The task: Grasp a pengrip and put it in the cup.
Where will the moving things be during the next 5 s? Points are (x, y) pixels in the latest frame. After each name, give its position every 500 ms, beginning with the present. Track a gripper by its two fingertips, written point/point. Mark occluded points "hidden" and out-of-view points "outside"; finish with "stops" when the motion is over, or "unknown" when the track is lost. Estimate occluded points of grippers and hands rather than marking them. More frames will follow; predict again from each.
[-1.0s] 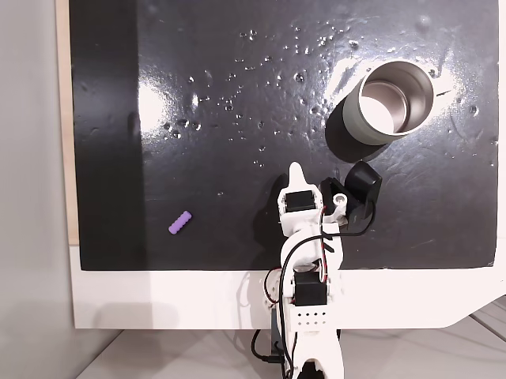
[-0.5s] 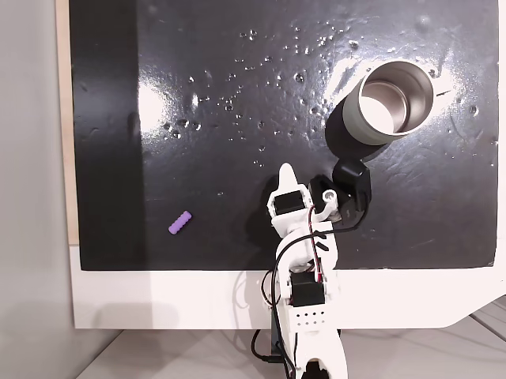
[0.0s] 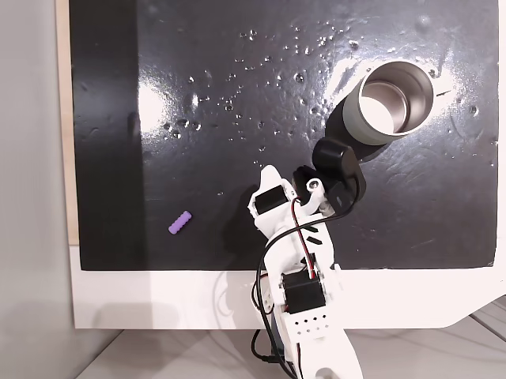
gripper: (276, 165)/(276, 165) (230, 185)/(230, 184) (215, 200)/(215, 200) (205, 198)/(203, 196) (193, 209)/(176, 197) (190, 226)/(172, 217) (194, 225)/(189, 222) (194, 199)/(193, 198) (282, 162)/(281, 161) (384, 139)/(384, 138) (400, 105)/(400, 104)

